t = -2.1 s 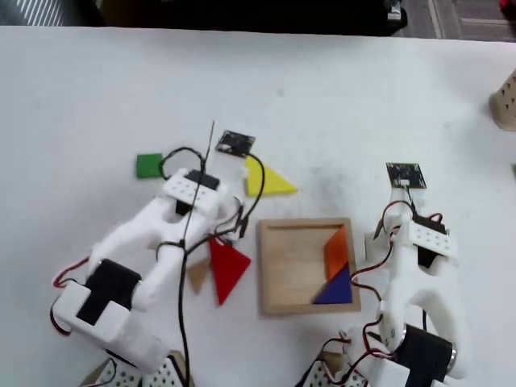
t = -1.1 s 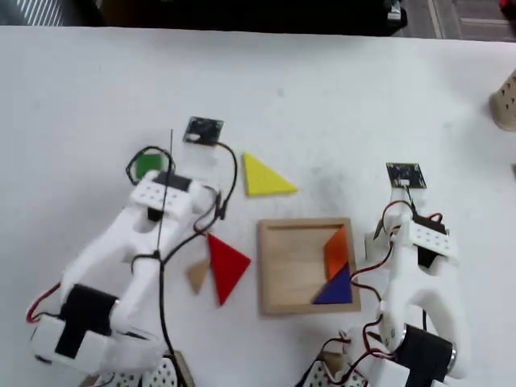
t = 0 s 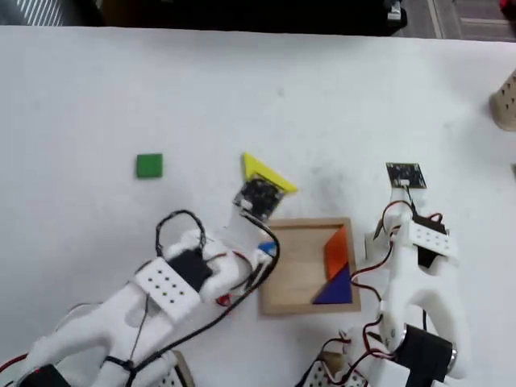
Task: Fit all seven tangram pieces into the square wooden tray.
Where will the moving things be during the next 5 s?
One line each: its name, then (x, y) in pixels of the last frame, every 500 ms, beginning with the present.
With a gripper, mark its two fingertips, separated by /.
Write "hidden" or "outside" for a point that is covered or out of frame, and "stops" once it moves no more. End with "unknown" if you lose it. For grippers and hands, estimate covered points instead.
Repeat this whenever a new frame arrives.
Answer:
small blue triangle: (267, 249) (294, 268) (293, 275) hidden hidden hidden hidden hidden hidden hidden hidden
left gripper: (256, 245)/(268, 258) (282, 262)/(297, 283) (280, 267)/(306, 306) (280, 272)/(293, 289) (280, 280)/(290, 292) (281, 289)/(290, 301) (281, 290)/(290, 301) (281, 291)/(289, 301) (281, 291)/(289, 302) (280, 286)/(287, 297) (276, 279)/(284, 289)

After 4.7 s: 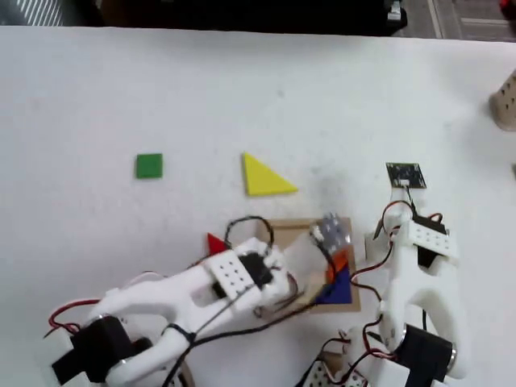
square wooden tray: (309, 266) (309, 266) (308, 267) (303, 273) stops
orange parallelogram: (336, 253) (336, 253) (335, 252) (329, 256) stops
left gripper: (281, 284)/(289, 294) (272, 276)/(281, 286) (275, 285)/(283, 296) (287, 305)/(294, 315) (275, 282)/(283, 292) (244, 235)/(254, 242) (189, 206)/(203, 210) (188, 244)/(203, 258) (188, 263)/(209, 280) stops

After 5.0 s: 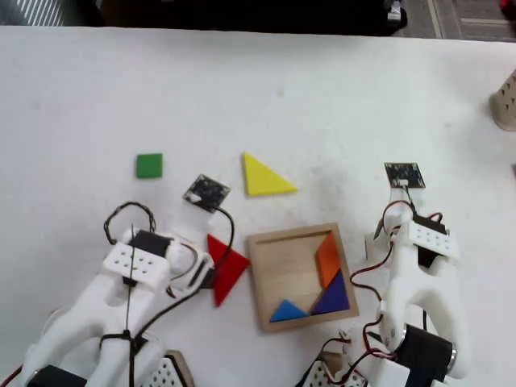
small tan triangle: hidden hidden hidden hidden hidden hidden (211, 225) (283, 248) (292, 263) (291, 273) (291, 273)
left gripper: (186, 264)/(208, 281) (185, 268)/(206, 282) (179, 275)/(197, 287) (186, 274)/(202, 287) (189, 275)/(203, 287) (183, 247)/(200, 255) (197, 229)/(216, 234) (272, 247)/(293, 255) (275, 264)/(302, 275) (269, 262)/(318, 281) (263, 260)/(276, 266)

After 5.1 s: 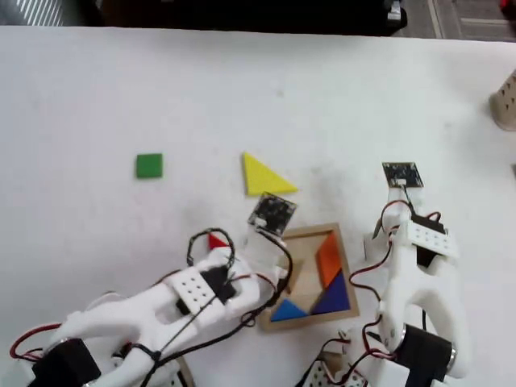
small tan triangle: (291, 273) hidden (305, 273) (305, 273) (305, 273) (311, 275) (312, 273) stops
left gripper: (270, 268)/(282, 274) (269, 279)/(281, 285) (289, 286)/(300, 294) (268, 252)/(282, 257) (273, 258)/(285, 263) (287, 270)/(299, 276) (253, 243)/(267, 247) (205, 208)/(224, 208) (162, 176)/(188, 173) (134, 165)/(175, 158) (120, 163)/(149, 158)

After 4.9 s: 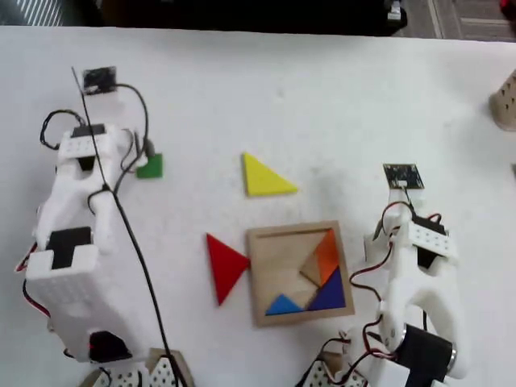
left gripper: (118, 162)/(148, 156) (129, 164)/(152, 165) (130, 164)/(155, 166) (130, 164)/(157, 167) (131, 164)/(159, 168) (131, 163)/(159, 169) (131, 163)/(159, 170) (131, 163)/(158, 171) (130, 164)/(156, 170) (130, 168)/(156, 172) (153, 182)/(178, 187)

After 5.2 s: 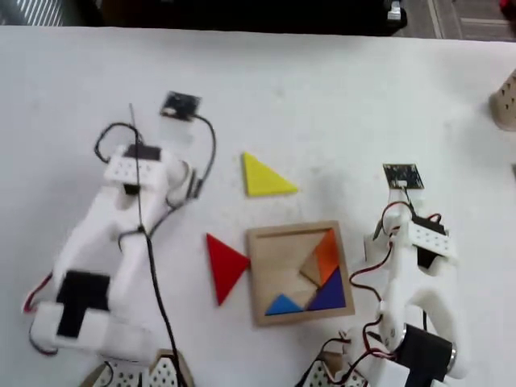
left gripper: (169, 190)/(193, 197) (161, 187)/(186, 197) (154, 183)/(179, 198) (150, 182)/(175, 199) (151, 183)/(176, 199) (151, 185)/(176, 200) (152, 185)/(177, 200) (173, 200)/(196, 215) (214, 227)/(233, 244) (261, 250)/(274, 274) (281, 259)/(292, 285)

